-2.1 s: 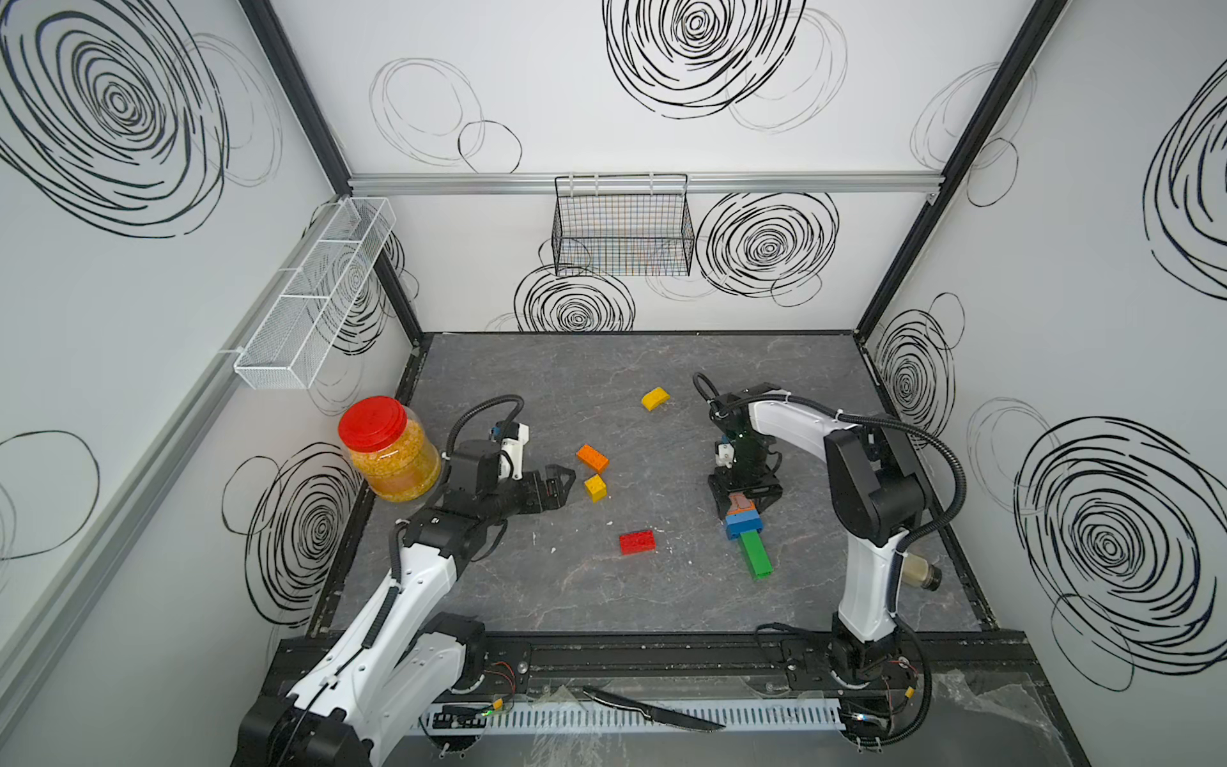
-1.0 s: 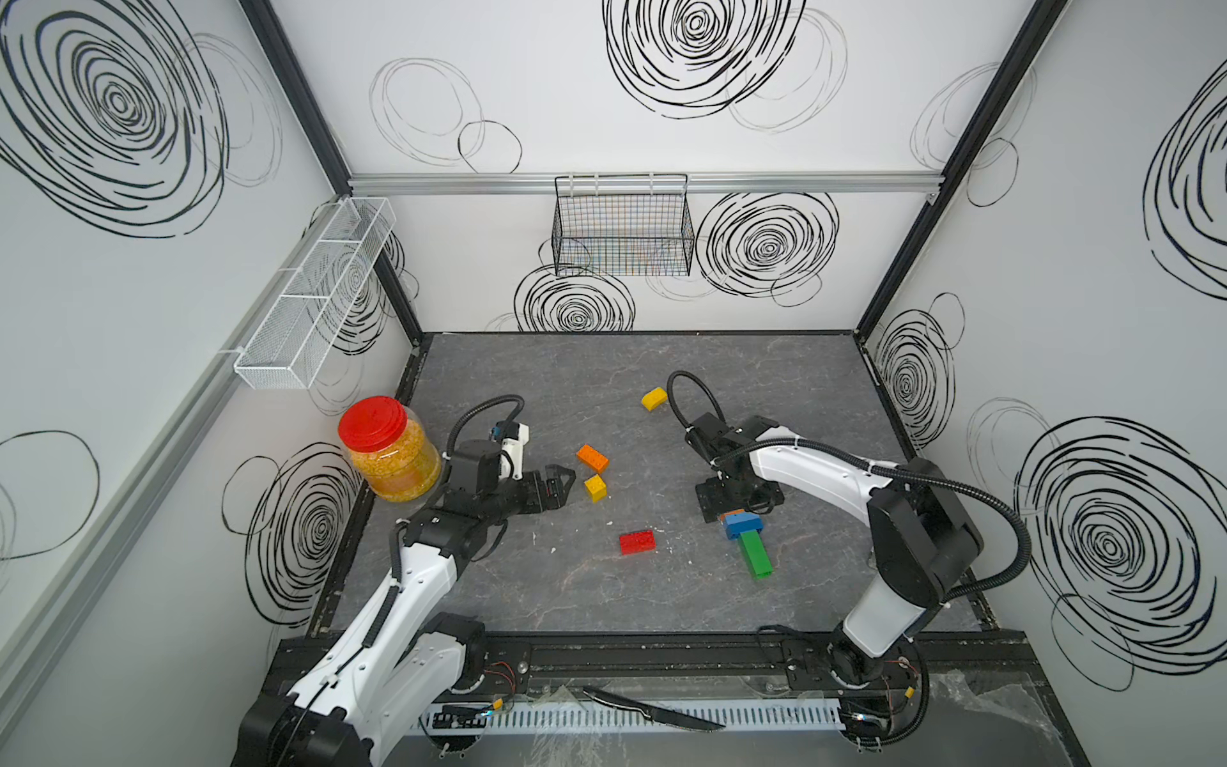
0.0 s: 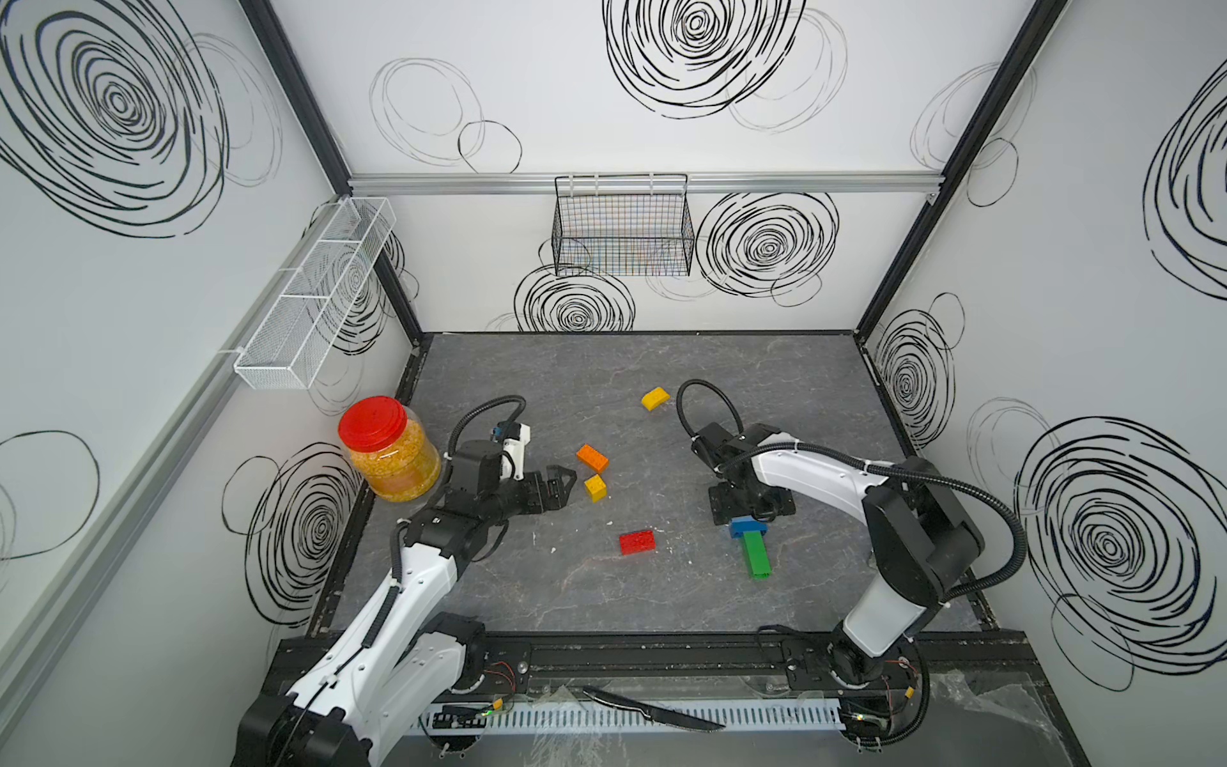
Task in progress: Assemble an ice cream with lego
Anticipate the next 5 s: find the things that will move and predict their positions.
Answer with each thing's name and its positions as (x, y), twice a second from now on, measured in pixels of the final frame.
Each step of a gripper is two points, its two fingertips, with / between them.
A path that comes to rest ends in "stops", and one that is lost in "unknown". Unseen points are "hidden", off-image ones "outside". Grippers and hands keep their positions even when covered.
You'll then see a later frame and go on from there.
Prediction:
small yellow lego brick: (596, 487) (596, 487) (596, 487) (596, 487) hidden hidden (596, 491) (598, 493) (601, 494) (610, 500) (617, 504)
left gripper: (564, 502)/(575, 474) (564, 502)/(575, 474) (565, 504)/(576, 475) (575, 509)/(581, 474) (597, 505)/(581, 481) (625, 494)/(577, 493) (624, 484)/(577, 498) (617, 486)/(578, 499) (616, 490)/(583, 500) (626, 499)/(595, 506) (635, 503)/(600, 511)
right gripper: (723, 522)/(776, 516) (736, 529)/(791, 523) (740, 530)/(797, 524) (729, 514)/(746, 488) (736, 497)/(729, 468) (755, 483)/(742, 464) (761, 478)/(746, 461) (761, 478)/(746, 461) stops

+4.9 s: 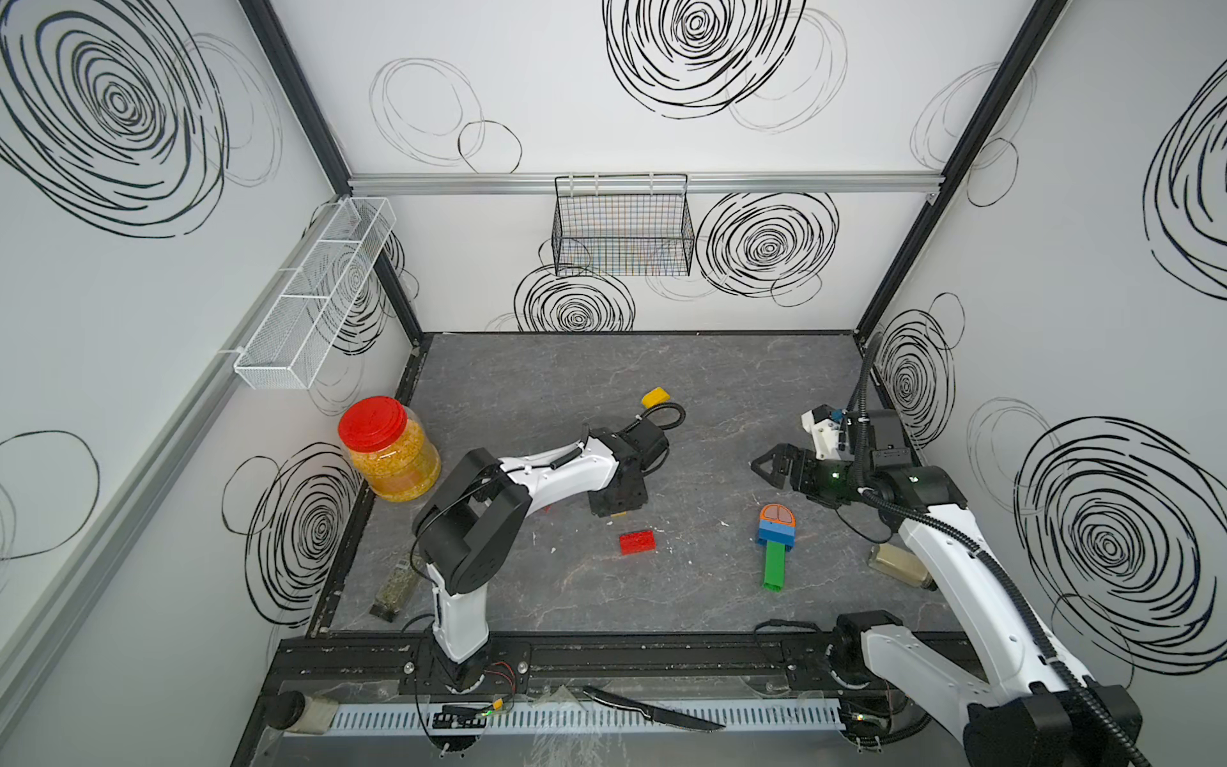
left gripper: (633, 504)/(602, 512) (642, 500)/(594, 508) (598, 469)/(550, 485) (567, 471)/(518, 485) (574, 487)/(524, 496) (581, 502)/(536, 508) (571, 502)/(540, 508) (569, 502)/(543, 508) (570, 502)/(543, 509) (578, 501)/(552, 509) (614, 497)/(588, 503)

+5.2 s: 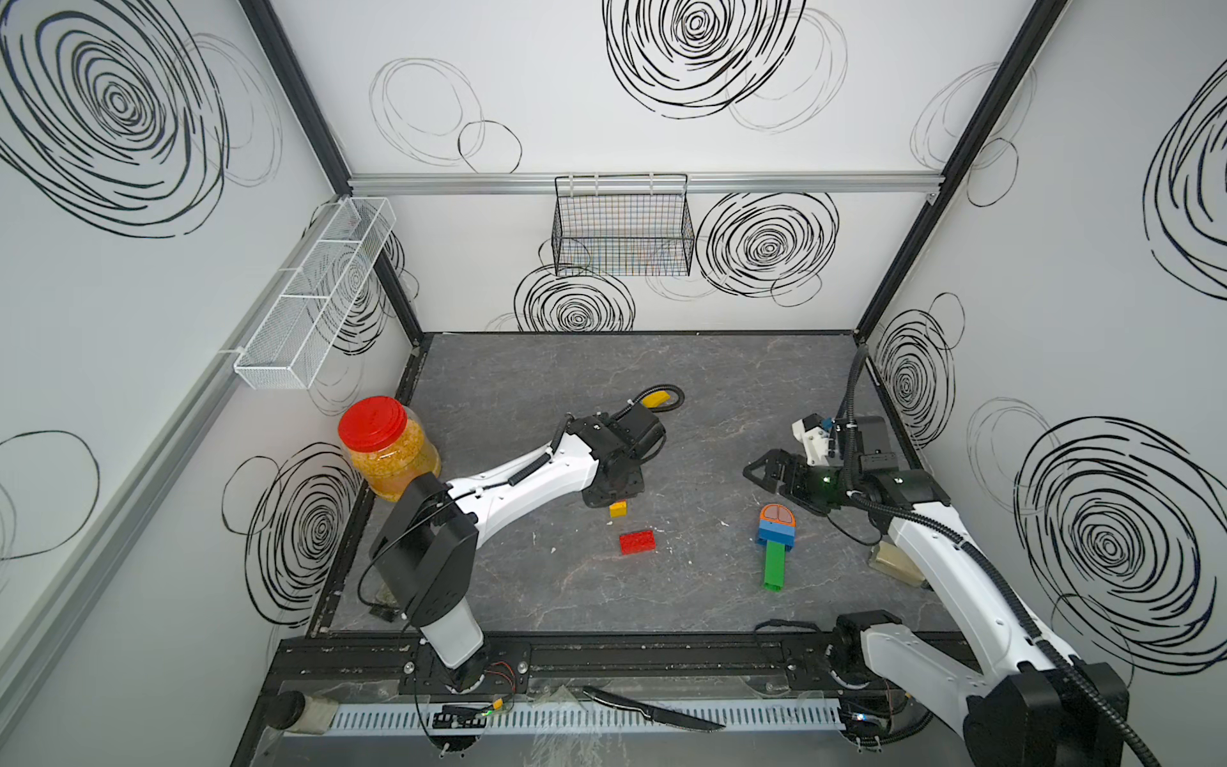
left gripper: (629, 495)/(602, 500) (629, 497)/(604, 502) (629, 497)/(604, 502) (629, 497)/(604, 502) (630, 497)/(605, 503) (631, 499)/(606, 504) (631, 499)/(606, 504) (631, 499)/(606, 504) (641, 502)/(605, 506) (654, 506)/(604, 508) (668, 542)/(615, 547)

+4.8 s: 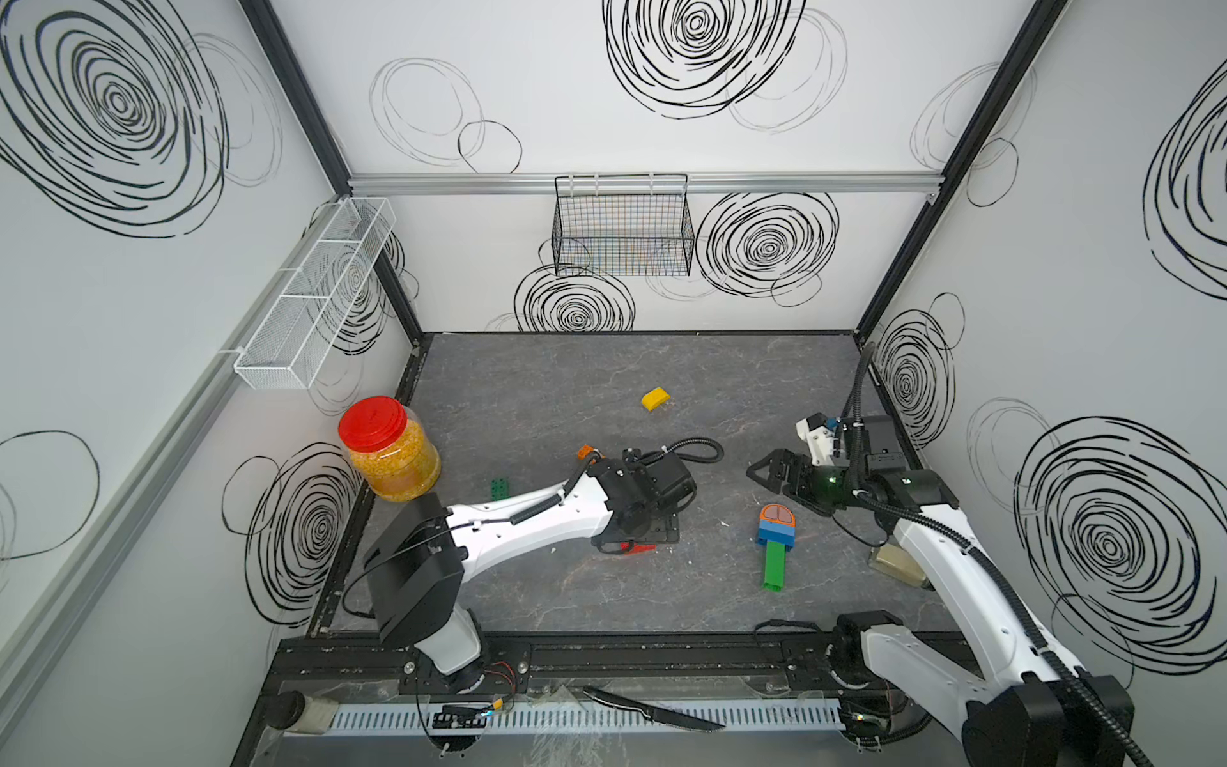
long red lego brick: (637, 541) hidden hidden hidden hidden hidden hidden hidden hidden (613, 485) (613, 485)
left gripper: (667, 539)/(615, 543) (669, 546)/(615, 554) (660, 545)/(617, 552) (659, 545)/(619, 552) (658, 546)/(620, 552) (656, 540)/(619, 544) (652, 522)/(613, 525) (637, 497)/(596, 499) (635, 491)/(595, 493) stops

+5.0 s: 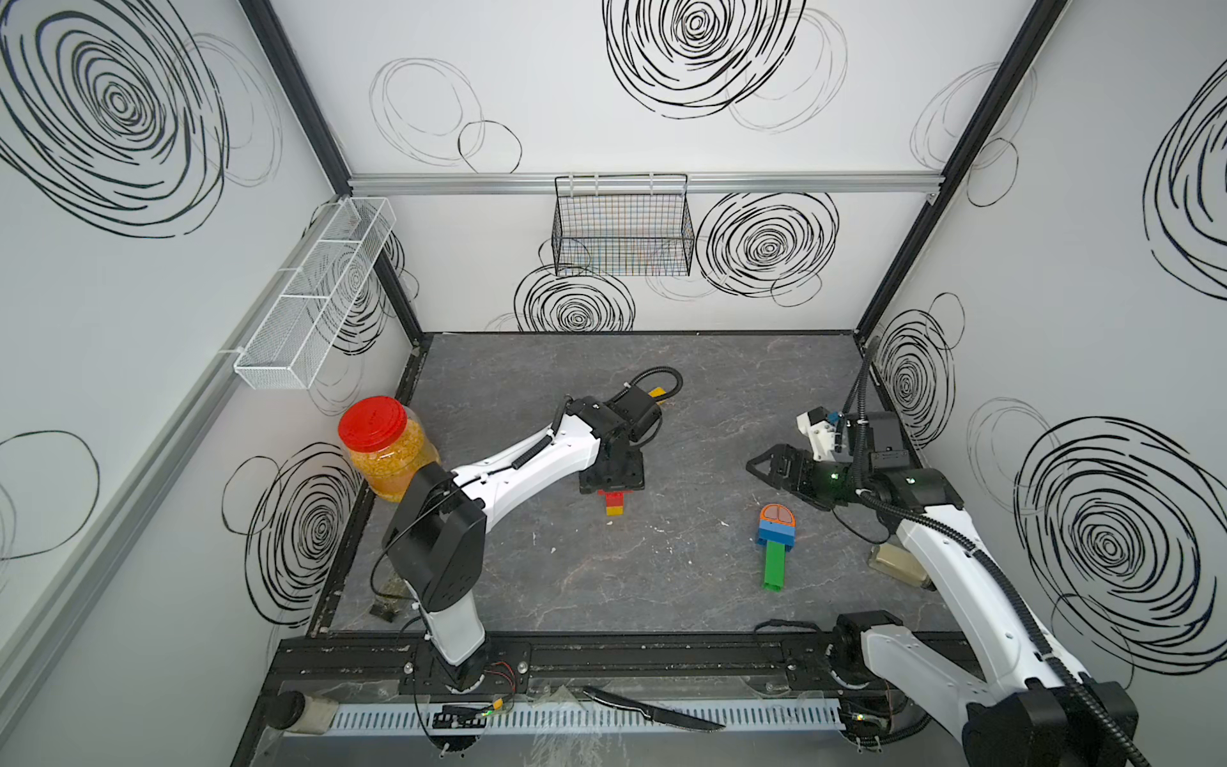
left gripper: (633, 485)/(594, 487) (633, 489)/(594, 491) (633, 489)/(594, 491) (633, 489)/(594, 491) (633, 490)/(594, 492) (634, 491)/(594, 493) (635, 491)/(594, 493) (637, 490)/(591, 492) (640, 487)/(586, 490) (639, 472)/(580, 476) (625, 437)/(570, 440)

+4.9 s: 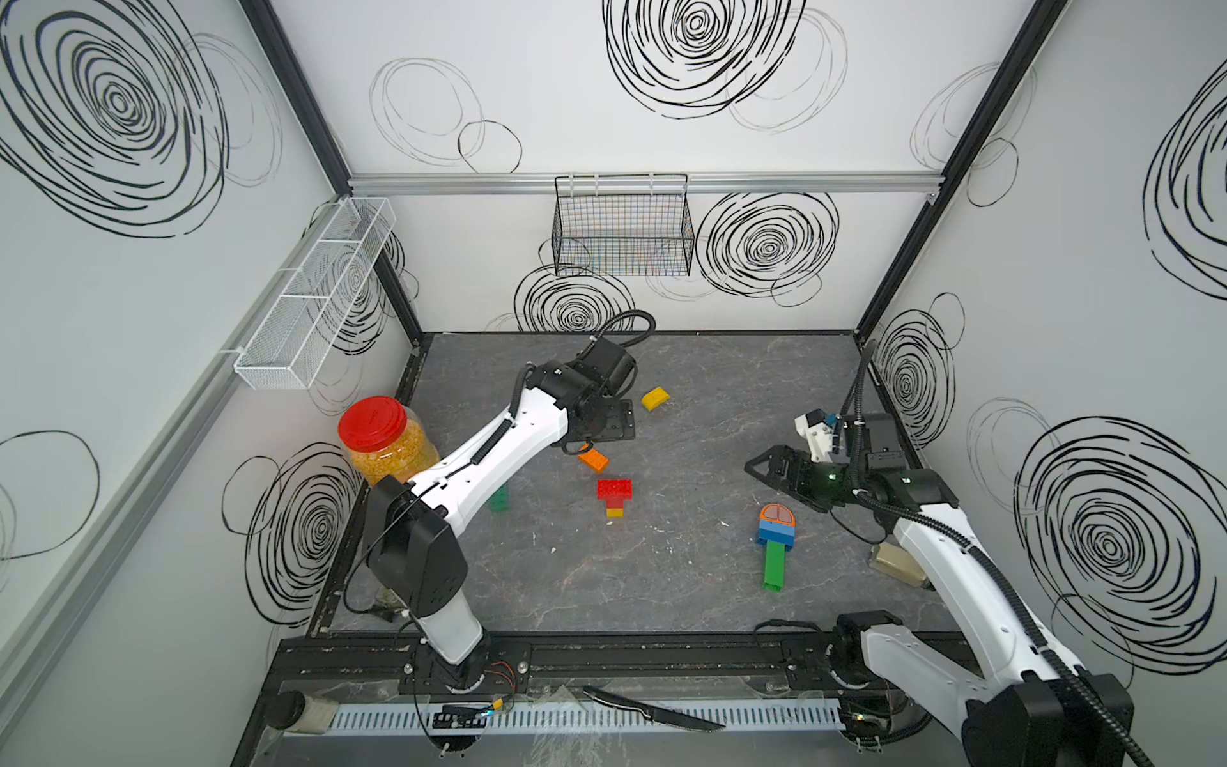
left gripper: (627, 437)/(571, 441) (615, 436)/(563, 436) (606, 442)/(553, 443) (597, 449)/(544, 451) (597, 451)/(542, 455) (606, 447)/(549, 456) (611, 458)/(554, 465) (608, 465)/(551, 473) (603, 467)/(550, 472) (598, 469)/(550, 471) (593, 471)/(552, 470)

